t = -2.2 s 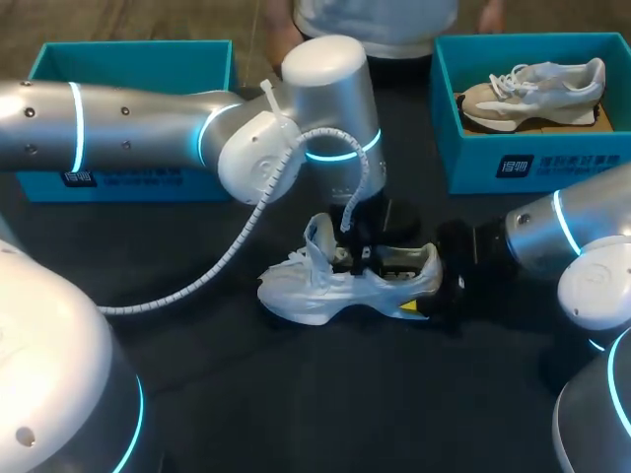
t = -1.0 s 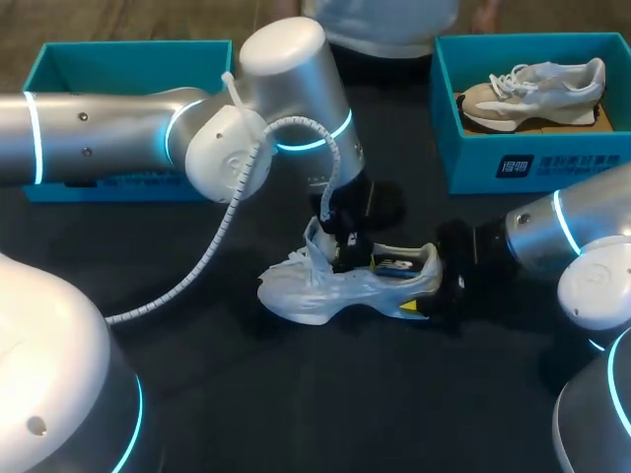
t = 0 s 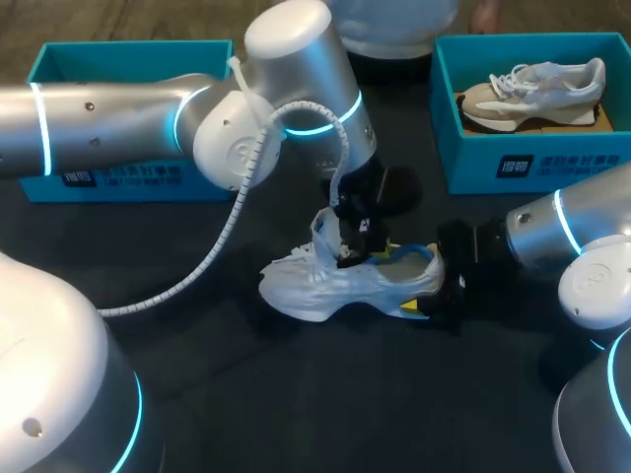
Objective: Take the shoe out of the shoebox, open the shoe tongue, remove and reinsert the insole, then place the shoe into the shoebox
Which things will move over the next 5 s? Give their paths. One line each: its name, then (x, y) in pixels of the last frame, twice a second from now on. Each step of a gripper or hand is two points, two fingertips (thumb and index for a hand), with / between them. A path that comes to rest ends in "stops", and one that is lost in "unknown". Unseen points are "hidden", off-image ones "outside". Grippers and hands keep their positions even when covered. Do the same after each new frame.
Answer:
hand on the left: outside outside (363, 126)/(371, 146) (360, 123)/(366, 142) (355, 118)/(357, 136) (399, 193)/(392, 219) (385, 223)/(376, 268) (374, 170)/(365, 204) (363, 117)/(354, 139) (342, 67)/(333, 81) (306, 21)/(297, 33)
hand on the right: (471, 30)/(480, 39) (453, 26)/(461, 37) (434, 23)/(442, 34) outside outside (406, 231)/(418, 236) (394, 254)/(410, 271) (433, 173)/(450, 183) (472, 92)/(491, 96) (494, 38)/(510, 41) (489, 24)/(497, 35)
robot's left gripper: (383, 255)/(383, 256) (382, 253)/(382, 253) (377, 246)/(377, 247) (384, 245)/(384, 248) (377, 222)/(368, 257) (359, 217)/(348, 259) (350, 220)/(339, 263) (346, 226)/(335, 269) (353, 226)/(343, 271) (358, 222)/(352, 272) (366, 226)/(362, 278)

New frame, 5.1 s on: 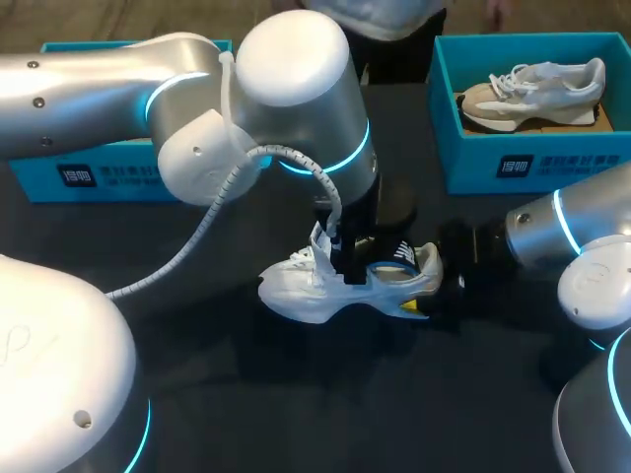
hand on the left: (299, 12)/(290, 24) (348, 17)/(336, 30) (347, 9)/(334, 24) outside outside outside outside outside outside outside outside
hand on the right: (488, 22)/(495, 33) outside (492, 20)/(500, 31) (471, 21)/(480, 31) (461, 17)/(467, 27) outside outside outside outside outside outside
robot's left gripper: (366, 226)/(362, 278) (374, 230)/(376, 285) (381, 231)/(384, 287) (381, 231)/(387, 287) (384, 225)/(392, 280) (388, 225)/(394, 278) (393, 219)/(401, 269) (388, 225)/(392, 257) (386, 239)/(389, 262) (387, 242)/(388, 253) (391, 243)/(392, 246)

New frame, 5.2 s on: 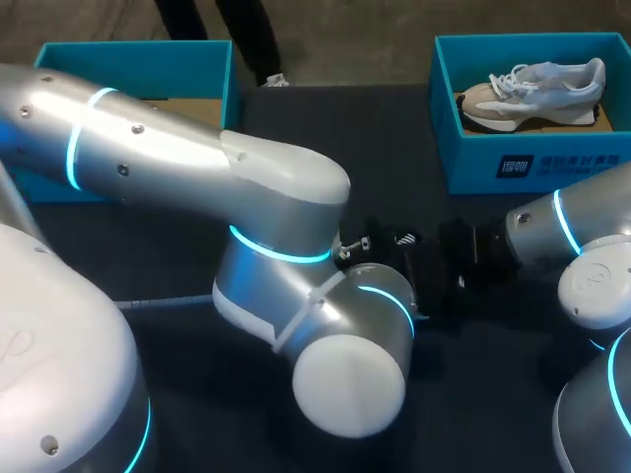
blue and black insole: (359, 263) (372, 254) (385, 245) (398, 234) (403, 224) (407, 217) (412, 210) (421, 195) (433, 176) (444, 157) (456, 144)
robot's left gripper: (390, 240)/(391, 243) (398, 223)/(399, 226) (407, 214)/(408, 218) (418, 207)/(419, 210) (426, 201)/(427, 204) (437, 195)/(437, 198) (439, 178)/(439, 181) (430, 175)/(430, 177) (429, 177)/(429, 179) (454, 128)/(454, 129) (474, 96)/(475, 95)

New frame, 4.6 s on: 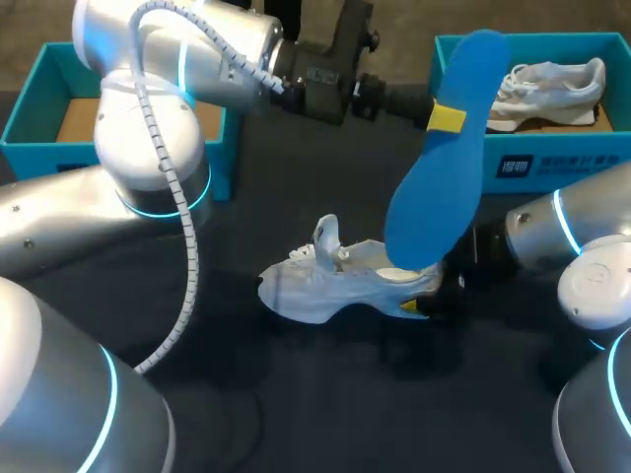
blue and black insole: (447, 153) (458, 142) (441, 151) (420, 166) (408, 185) (403, 192) stops
robot's left gripper: (460, 121)/(461, 122) (475, 96)/(476, 96) (453, 103)/(453, 103) (423, 124)/(422, 124) (407, 149)/(407, 149) stops
robot's right gripper: (404, 307)/(405, 271) (404, 307)/(405, 271) (404, 307)/(405, 271) (404, 307)/(405, 271) (404, 307)/(405, 271) (404, 307)/(405, 271) (405, 309)/(406, 269) (416, 301)/(420, 261) (417, 286)/(427, 248) (417, 281)/(428, 241) (414, 279)/(422, 235)

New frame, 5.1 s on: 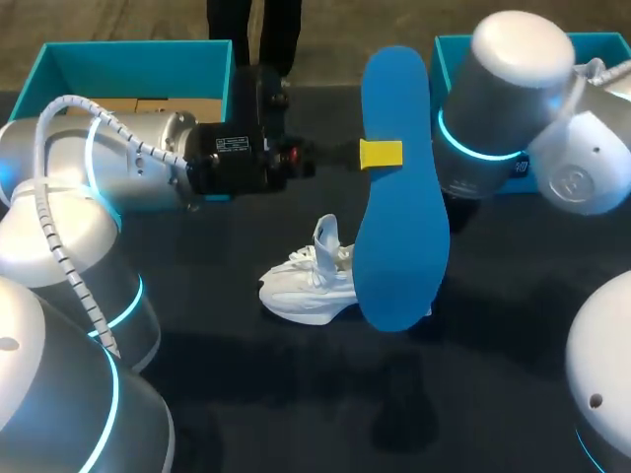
white sneaker: (351, 280) (351, 280) (351, 280) (351, 280) (351, 280) (352, 278) (358, 265) (361, 245) (362, 239) (355, 248) (352, 253)
robot's right gripper: (415, 280)/(422, 236) (414, 278)/(420, 234) (412, 271)/(417, 227) (396, 259)/(398, 216) (389, 267)/(390, 232) (387, 258)/(387, 248) (397, 253)/(397, 252) (400, 248)/(402, 247) (389, 254)/(391, 253) (387, 261)/(388, 261) (374, 276)/(376, 276)

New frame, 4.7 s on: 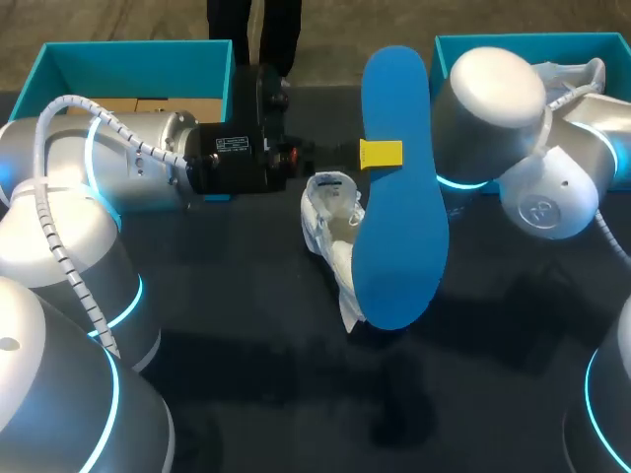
robot's right gripper: (380, 265)/(382, 265) (375, 281)/(377, 280) (362, 279)/(382, 275) (359, 267)/(403, 257) (359, 261)/(403, 253) (370, 234)/(409, 234) (387, 219)/(416, 224) (415, 191)/(431, 214) (426, 169)/(430, 196) (422, 158)/(427, 186) (428, 157)/(431, 189)

